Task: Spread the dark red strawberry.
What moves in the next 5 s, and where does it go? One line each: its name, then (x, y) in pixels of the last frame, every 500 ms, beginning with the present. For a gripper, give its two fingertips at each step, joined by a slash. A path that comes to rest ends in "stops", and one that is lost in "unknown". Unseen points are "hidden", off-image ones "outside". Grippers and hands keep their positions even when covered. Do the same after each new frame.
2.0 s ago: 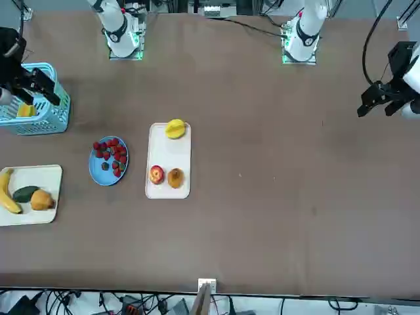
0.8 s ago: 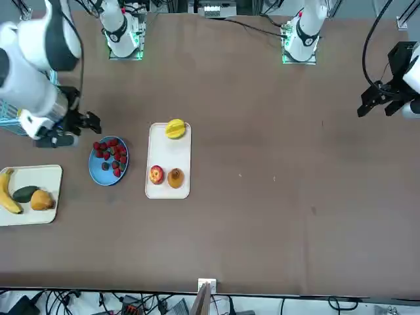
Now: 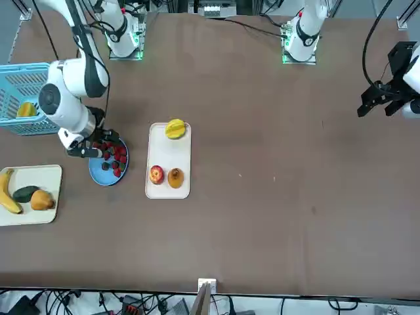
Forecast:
dark red strawberry: (110, 144) hidden hidden hidden hidden hidden hidden hidden (110, 147) (105, 154) (107, 163)
left gripper: (119, 142)/(105, 144) (122, 144)/(108, 146) (121, 144)/(108, 145) (118, 144)/(108, 145) (116, 144)/(107, 145) (116, 145)/(107, 146) (116, 146)/(107, 146) (116, 146)/(108, 146) (115, 147)/(107, 149) (109, 154)/(102, 156) (110, 162)/(104, 164)

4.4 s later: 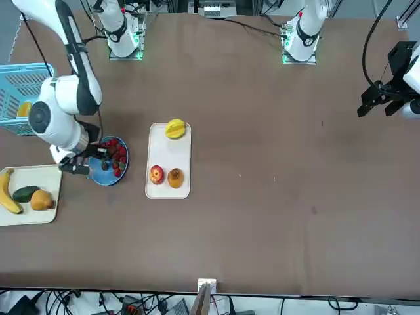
dark red strawberry: (105, 152) (107, 161) (108, 169) (110, 176) stops
left gripper: (108, 152)/(102, 154) (110, 160)/(103, 162) (112, 168)/(105, 170) (112, 172)/(105, 174) (110, 160)/(102, 162) (107, 148)/(98, 151) (104, 141)/(94, 148) stops

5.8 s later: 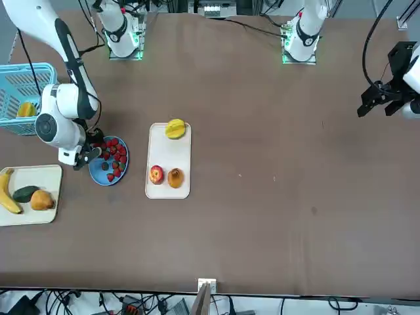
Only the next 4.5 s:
dark red strawberry: (96, 146) (96, 146) (96, 145) (95, 145) hidden hidden (101, 174) stops
left gripper: (102, 141)/(93, 148) (101, 142)/(94, 148) (100, 142)/(93, 147) (98, 142)/(91, 147) (92, 147)/(86, 152) (95, 162)/(89, 167) (103, 168)/(95, 174) (91, 160)/(79, 165) (73, 148)/(55, 151) (56, 136)/(31, 137)

